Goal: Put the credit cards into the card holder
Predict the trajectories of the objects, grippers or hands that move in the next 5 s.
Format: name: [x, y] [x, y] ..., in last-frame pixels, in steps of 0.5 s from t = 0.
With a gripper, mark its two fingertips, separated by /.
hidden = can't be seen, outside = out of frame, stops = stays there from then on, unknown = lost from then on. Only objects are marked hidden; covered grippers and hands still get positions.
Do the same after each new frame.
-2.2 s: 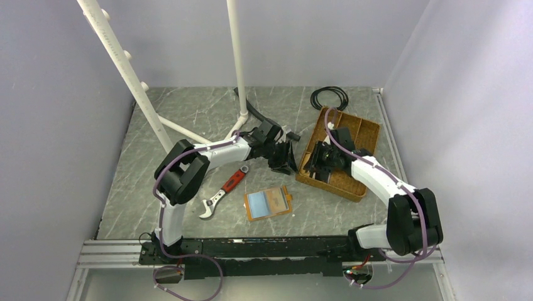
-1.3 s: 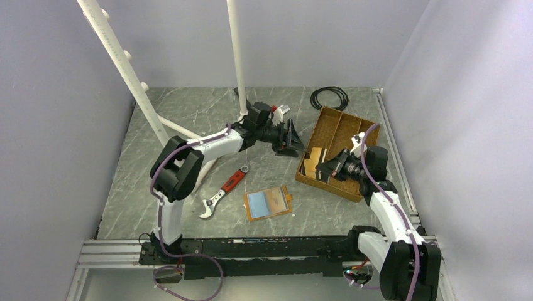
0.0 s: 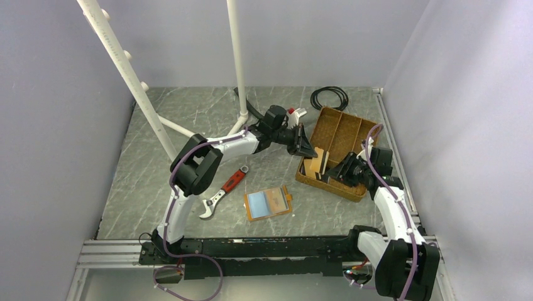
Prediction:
gold card with black stripe: [318, 161] [316, 168] [317, 168] [318, 166] [318, 165] [319, 164] [321, 167] [327, 168] [319, 165] [298, 170] [278, 183]
robot's left gripper: [317, 156]/[317, 156] [313, 164]/[313, 164] [314, 164]/[314, 164] [315, 162]/[315, 162] [316, 160]/[316, 160] [317, 160]/[317, 160] [315, 163]/[315, 162] [310, 160]/[316, 156] [302, 159]/[315, 154] [265, 178]/[279, 176] [263, 189]/[271, 186]
robot's right gripper: [328, 173]/[332, 176] [333, 160]/[337, 164] [330, 158]/[333, 160] [329, 161]/[331, 163] [327, 161]/[328, 163] [325, 164]/[325, 165] [326, 168]/[326, 169] [330, 167]/[330, 167] [327, 157]/[328, 157] [291, 179]/[292, 179] [281, 181]/[281, 181]

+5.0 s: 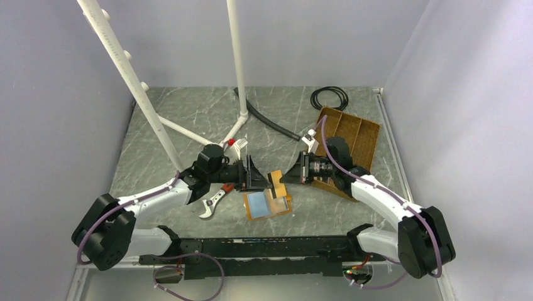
gold card with black stripe: [277, 184] [272, 178] [265, 191] [263, 201] [264, 204] [264, 205] [264, 206] [263, 207] [265, 204] [268, 201] [273, 200]
robot's left gripper: [264, 188]/[271, 185] [267, 186]/[269, 184] [263, 187]/[263, 187] [259, 205]/[259, 205] [260, 206]/[260, 206] [258, 208]/[258, 208] [259, 209]/[259, 209] [258, 210]/[258, 210] [260, 206]/[260, 206] [262, 205]/[262, 205] [266, 204]/[266, 204]
robot's right gripper: [280, 180]/[280, 180] [277, 174]/[277, 174] [280, 177]/[288, 178] [283, 194]/[284, 194] [284, 195]/[284, 195] [284, 195]/[284, 195] [284, 195]/[284, 195] [283, 195]/[284, 195] [283, 195]/[283, 195] [283, 195]/[283, 195] [285, 199]/[288, 199]

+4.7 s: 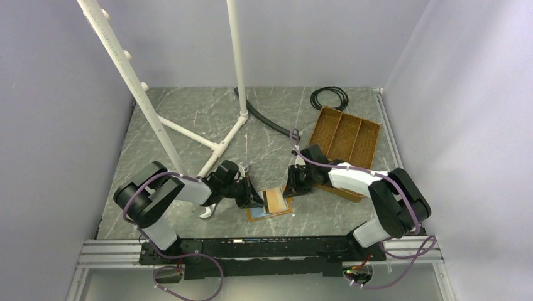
robot's left gripper: [265, 204]/[265, 204] [269, 203]/[269, 203] [269, 204]/[277, 199] [258, 197]/[277, 193] [277, 181]/[296, 178] [288, 177]/[305, 175] [293, 170]/[309, 168] [292, 171]/[308, 169] [298, 166]/[312, 163] [305, 164]/[317, 160] [309, 161]/[320, 158]
robot's right gripper: [283, 195]/[285, 196] [286, 203]/[286, 203] [286, 203]/[286, 203] [298, 179]/[303, 180] [319, 173]/[329, 178] [316, 169]/[324, 174] [321, 169]/[321, 169] [324, 169]/[325, 169] [323, 167]/[323, 167] stops

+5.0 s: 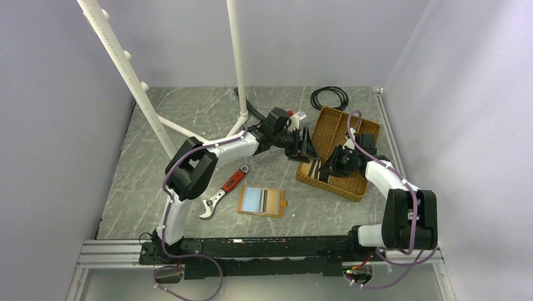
robot's left gripper: [310, 161]/[319, 159] [309, 168]/[310, 168] [308, 168]/[308, 168] [307, 168]/[307, 168] [307, 168]/[307, 168] [309, 169]/[309, 169] [309, 170]/[316, 170] [306, 165]/[309, 165] stops

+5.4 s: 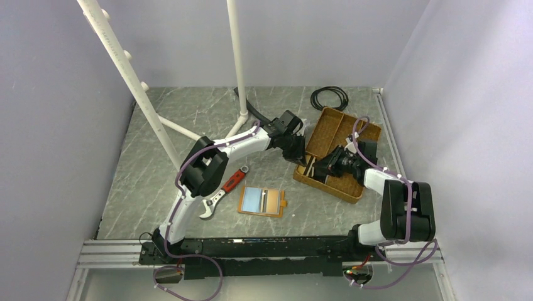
black card: [320, 172] [320, 172] [321, 172] [322, 172] [322, 171] [324, 170] [326, 170] [330, 178] [336, 180] stops
robot's right gripper: [313, 164]/[314, 166] [310, 164]/[310, 165] [318, 165]/[320, 167] [319, 172]/[324, 176] [321, 171]/[321, 171] [331, 166]/[331, 166] [331, 167]/[331, 167] [331, 171]/[340, 175] [318, 165]/[322, 167] [316, 167]/[320, 170] [316, 168]/[317, 168]

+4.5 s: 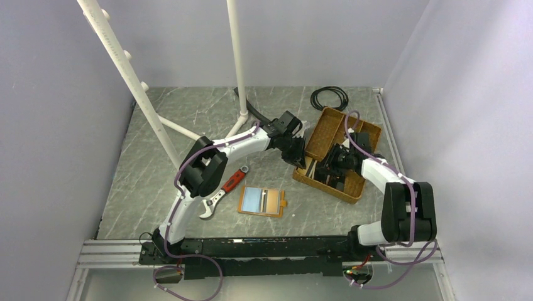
robot's left gripper: [304, 168]/[305, 168] [304, 168]/[305, 169] [305, 165]/[309, 165] [309, 157]/[312, 157] [308, 161]/[312, 161] stops
robot's right gripper: [316, 167]/[320, 170] [316, 168]/[317, 168] [320, 167]/[320, 167] [321, 166]/[322, 166] [318, 168]/[319, 169] [315, 163]/[318, 165] [309, 164]/[310, 165] [308, 168]/[311, 170] [309, 167]/[312, 169] [309, 164]/[313, 167] [311, 162]/[315, 166]

